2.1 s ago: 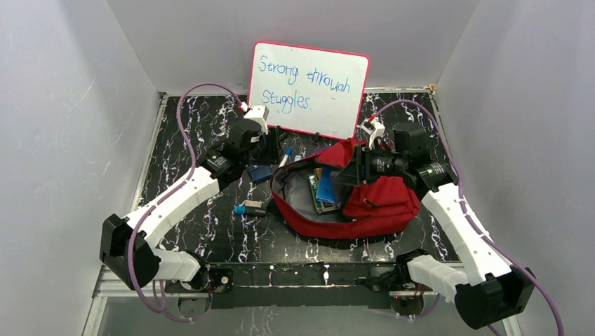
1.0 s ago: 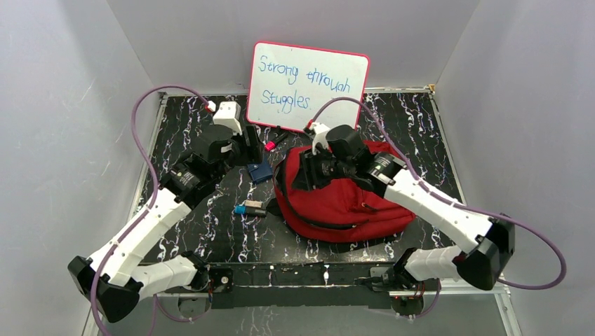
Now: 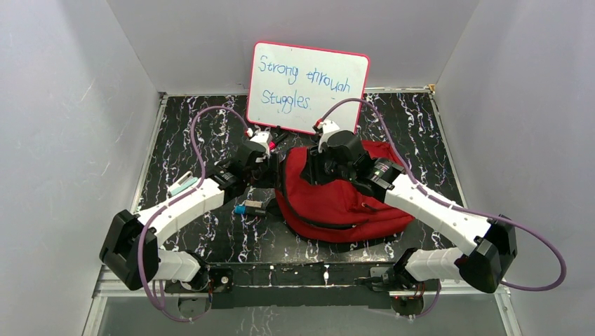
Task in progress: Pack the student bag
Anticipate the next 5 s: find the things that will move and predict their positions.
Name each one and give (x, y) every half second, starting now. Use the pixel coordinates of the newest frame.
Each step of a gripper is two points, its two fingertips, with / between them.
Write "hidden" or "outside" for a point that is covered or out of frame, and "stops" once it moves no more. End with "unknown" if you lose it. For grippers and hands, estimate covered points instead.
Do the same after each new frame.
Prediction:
robot's left gripper: (269, 177)/(281, 178) (274, 178)/(275, 178) (274, 173)/(276, 174) (277, 172)/(279, 172) (278, 172)/(279, 172) (279, 172)/(281, 172) (278, 168)/(283, 169) (271, 158)/(280, 160) (276, 157)/(278, 158) (277, 154)/(278, 155) (275, 148)/(289, 152)
robot's right gripper: (301, 174)/(308, 172) (299, 189)/(305, 187) (297, 197)/(302, 195) (297, 197)/(302, 196) (303, 185)/(310, 181) (319, 215)/(323, 213) (313, 187)/(318, 185) (309, 166)/(313, 165) (299, 167)/(302, 165) (300, 180)/(303, 179) (308, 164)/(312, 163)

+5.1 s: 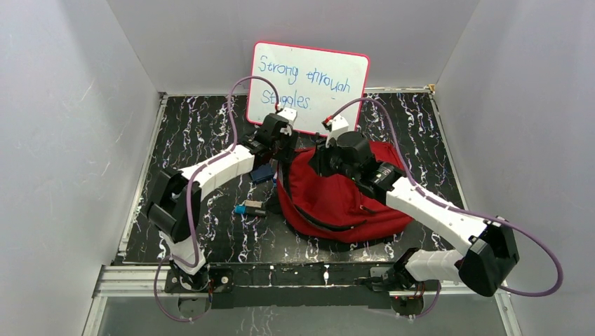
robot's left gripper: (275, 148)/(290, 153) (287, 142)/(300, 148) (297, 138)/(299, 139) (287, 143)/(300, 151) (285, 146)/(294, 154) (294, 152)/(296, 154) (293, 146)/(294, 147) (290, 143)/(292, 144) (287, 132)/(298, 137) (335, 197)/(341, 208) (355, 223)/(358, 231)
robot's right gripper: (310, 161)/(314, 159) (319, 156)/(323, 155) (315, 162)/(318, 161) (318, 158)/(322, 158) (320, 157)/(324, 156) (316, 159)/(321, 158) (311, 162)/(314, 161) (312, 162)/(315, 161) (340, 163)/(349, 162) (372, 177)/(387, 180) (379, 174)/(392, 178)

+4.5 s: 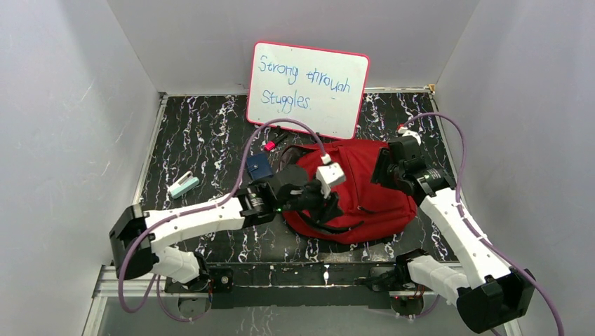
robot's left gripper: (338, 200)/(343, 211) (355, 224)/(358, 232) (358, 226)/(361, 233) (356, 224)/(357, 225) (354, 214)/(355, 215) (356, 218)/(361, 227) (358, 220)/(362, 230) (355, 222)/(356, 223) (354, 216)/(355, 218) (347, 217)/(348, 219) (344, 213)/(346, 216)
robot's right gripper: (372, 177)/(387, 180) (381, 173)/(393, 177) (382, 173)/(394, 177) (382, 175)/(394, 179) (380, 179)/(392, 183) (379, 180)/(391, 184) (379, 181)/(391, 185) (379, 181)/(392, 185) (379, 181)/(391, 185) (373, 187)/(385, 191) (360, 219)/(366, 224)

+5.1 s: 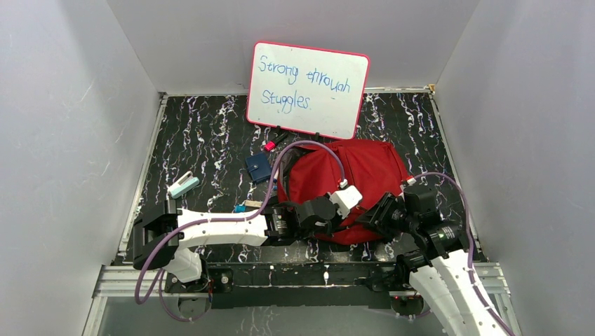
robot's left gripper: (343, 213)/(345, 216) (343, 214)/(346, 216) (344, 215)/(346, 217) (348, 217)/(356, 228) (342, 215)/(351, 228) (347, 214)/(355, 227) (349, 213)/(356, 223) (353, 211)/(357, 216) (356, 213)/(357, 214) (350, 217)/(351, 218) (349, 217)/(350, 218)
robot's right gripper: (357, 219)/(363, 224) (357, 215)/(362, 220) (359, 217)/(359, 217) (356, 218)/(356, 218) (354, 211)/(354, 211) (353, 211)/(353, 211) (353, 210)/(353, 210) (353, 210)/(353, 210) (356, 208)/(357, 208) (380, 197)/(389, 203) (377, 218)/(386, 226)

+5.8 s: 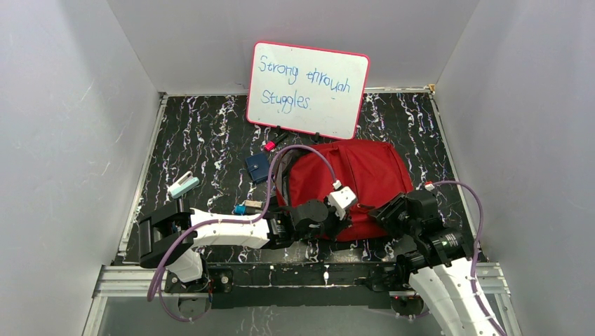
robot's left gripper: (350, 218)/(352, 220) (346, 215)/(347, 216) (323, 206)/(325, 207) (294, 186)/(296, 187) (284, 179)/(286, 179) stops
robot's right gripper: (370, 213)/(377, 220) (376, 217)/(376, 217) (378, 217)/(378, 217) (379, 217)/(379, 217) (377, 215)/(377, 215) (364, 201)/(368, 203) (351, 186)/(357, 183) (337, 178)/(342, 172) (299, 206)/(304, 195) (293, 206)/(299, 198) (302, 197)/(302, 197)

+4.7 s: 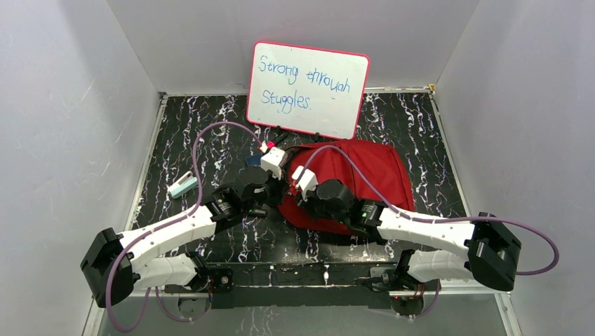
robot's left gripper: (288, 183)/(289, 184) (288, 178)/(289, 178) (274, 161)/(275, 162) (282, 142)/(284, 143) (302, 140)/(303, 141) (296, 135)/(297, 136) (294, 137)/(296, 139) (271, 140)/(287, 145) (264, 166)/(279, 168) (269, 169)/(283, 172) (269, 170)/(284, 172)
robot's right gripper: (298, 200)/(298, 199) (301, 200)/(301, 200) (299, 208)/(299, 208) (299, 217)/(299, 217) (297, 221)/(297, 221) (299, 215)/(304, 206) (307, 191)/(320, 180) (313, 165)/(328, 159) (302, 143)/(314, 137) (294, 153)/(301, 150) (292, 151)/(298, 149)

